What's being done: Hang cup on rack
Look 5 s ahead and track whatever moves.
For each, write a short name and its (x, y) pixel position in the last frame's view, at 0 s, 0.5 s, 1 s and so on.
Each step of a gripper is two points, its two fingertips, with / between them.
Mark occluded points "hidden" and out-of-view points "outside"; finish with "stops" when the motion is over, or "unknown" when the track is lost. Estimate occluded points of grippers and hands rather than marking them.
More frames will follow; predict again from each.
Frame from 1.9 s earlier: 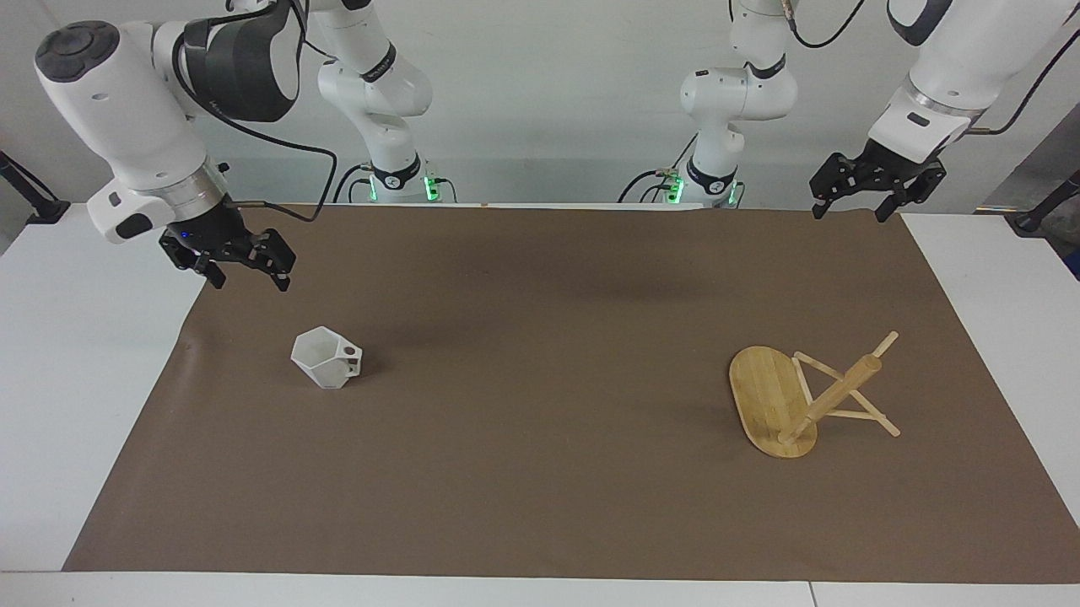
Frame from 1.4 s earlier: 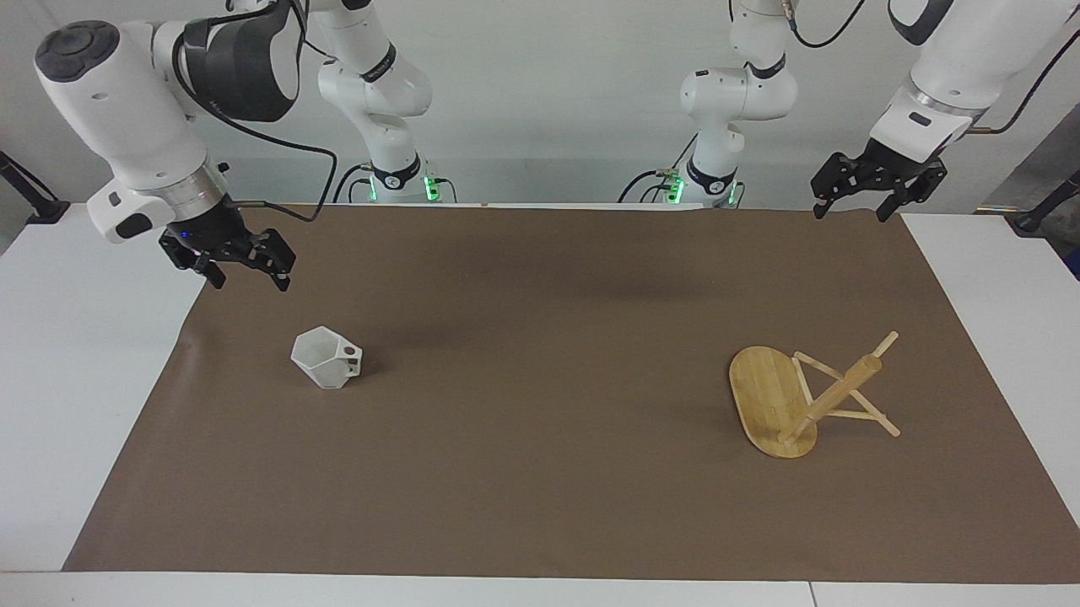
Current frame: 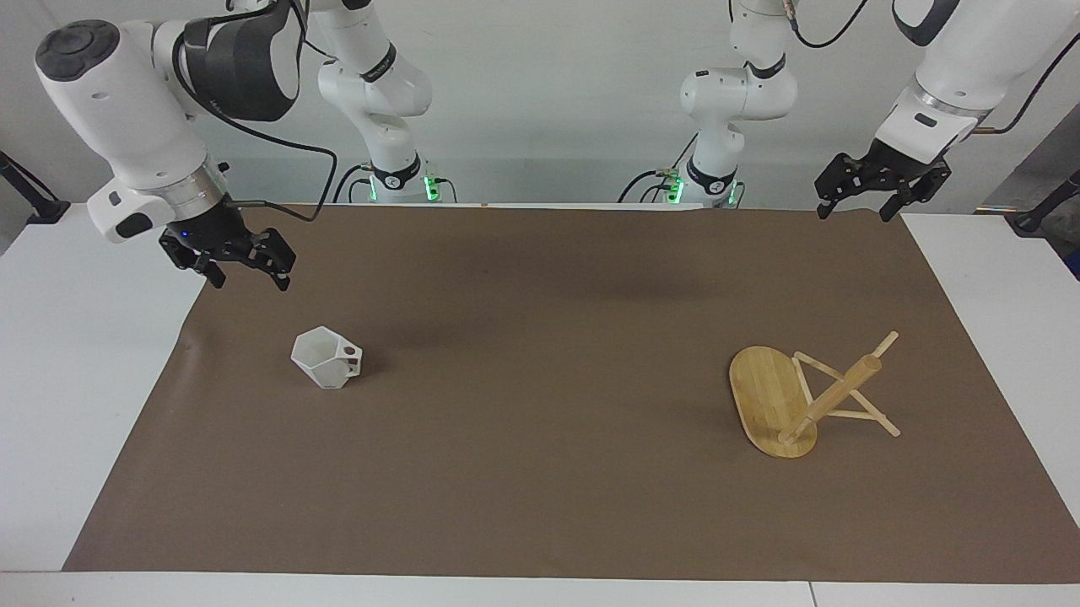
left gripper: (219, 285)/(283, 288) (219, 285)/(283, 288) (219, 285)/(283, 288) (219, 285)/(283, 288) (227, 293)/(292, 297) (249, 312)/(309, 315) (253, 336)/(309, 335) (257, 353)/(312, 350) (272, 360)/(309, 357) (288, 359)/(302, 359) (288, 357)/(295, 359)

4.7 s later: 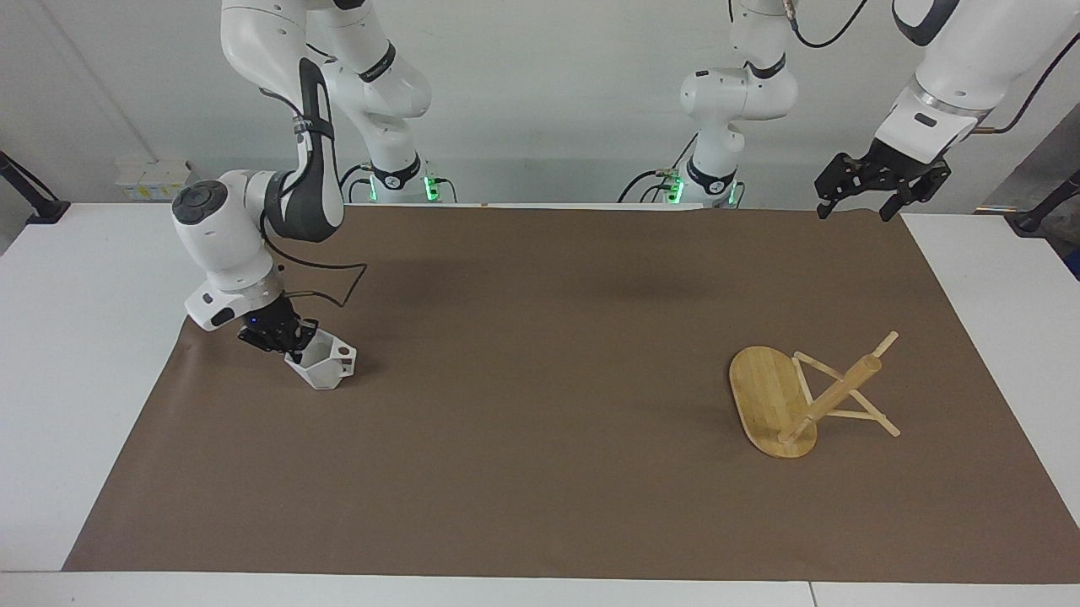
white hexagonal cup: (321, 359) (314, 359) (356, 341) (472, 291) (576, 226) (657, 173) (687, 157) (686, 158) (683, 161) (681, 165) (679, 168)
left gripper: (294, 357)/(300, 359) (286, 357)/(292, 359) (326, 341)/(334, 343) (438, 296)/(445, 293) (542, 240)/(550, 235) (618, 195)/(626, 190) (644, 181)/(653, 176) (646, 181)/(655, 176) (645, 185)/(654, 180) stops
right gripper: (822, 217)/(884, 219) (822, 217)/(884, 219) (818, 216)/(881, 220) (806, 224)/(870, 245) (791, 220)/(848, 257) (769, 211)/(814, 255) (751, 188)/(788, 235) (735, 159)/(765, 208) (713, 139)/(737, 198) (696, 131)/(716, 203) (695, 135)/(710, 211)

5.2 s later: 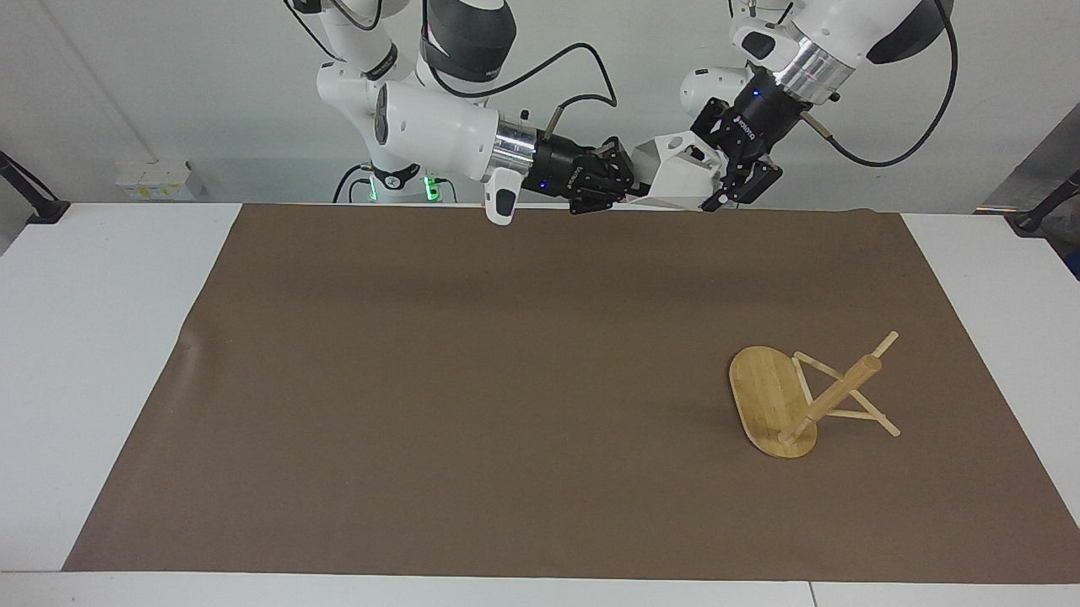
white hexagonal cup: (677, 170) (677, 170) (680, 175) (682, 181) (698, 202) (718, 228) (731, 262) (741, 306) (746, 341) (752, 360) (760, 367)
left gripper: (640, 194)/(648, 189) (640, 194)/(648, 189) (631, 204)/(660, 184) (606, 231)/(645, 194) (499, 298)/(547, 274) (388, 328)/(444, 315) (284, 330)/(347, 328) (241, 303)/(307, 303) (219, 280)/(287, 281) stops
right gripper: (697, 137)/(705, 209) (697, 137)/(705, 209) (700, 142)/(710, 211) (702, 145)/(714, 215) (716, 164)/(737, 228) (725, 190)/(757, 236) (726, 224)/(769, 254) (728, 275)/(775, 292) (722, 312)/(779, 322) (722, 331)/(783, 336) (729, 339)/(788, 344)

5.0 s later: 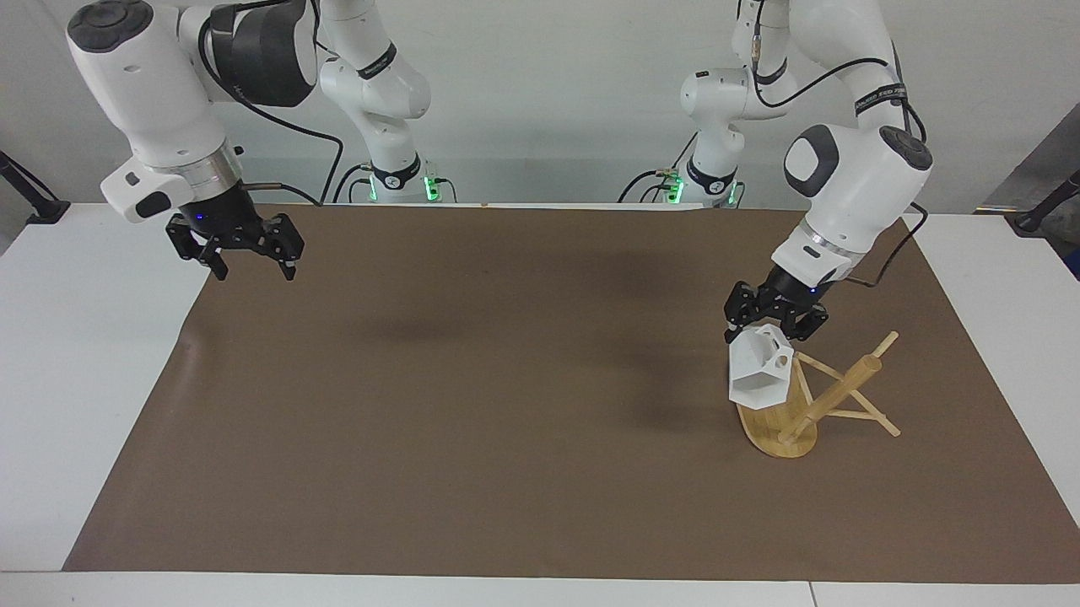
white hexagonal cup: (759, 368) (763, 366) (776, 368) (787, 368) (803, 368) (805, 369) (807, 369) (807, 369) (797, 385) (805, 393) (805, 395)
left gripper: (223, 278)/(290, 278) (241, 280)/(307, 280) stops
right gripper: (729, 339)/(788, 344) (729, 339)/(790, 342) (741, 342)/(800, 341) (748, 342)/(806, 339) (763, 342)/(820, 337) (765, 342)/(822, 337) (766, 342)/(823, 337) (766, 342)/(822, 337) (766, 341)/(805, 343) (765, 326)/(810, 331) (795, 273)/(850, 280)

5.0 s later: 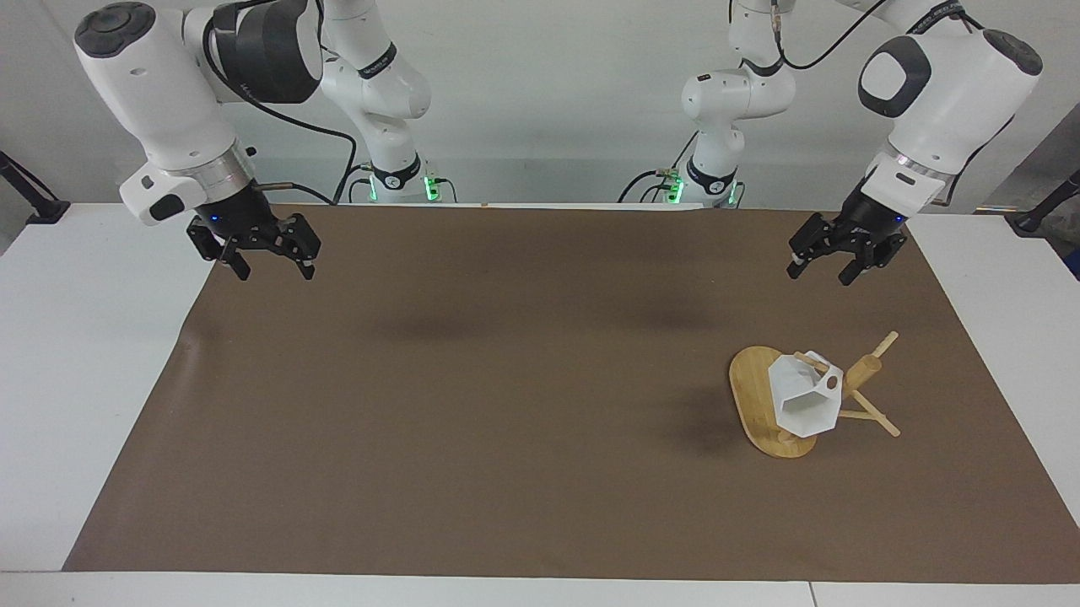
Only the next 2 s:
right gripper: (791, 277)/(845, 283) (824, 240)/(889, 247) (828, 231)/(894, 240) (825, 225)/(892, 234) (825, 223)/(893, 233)

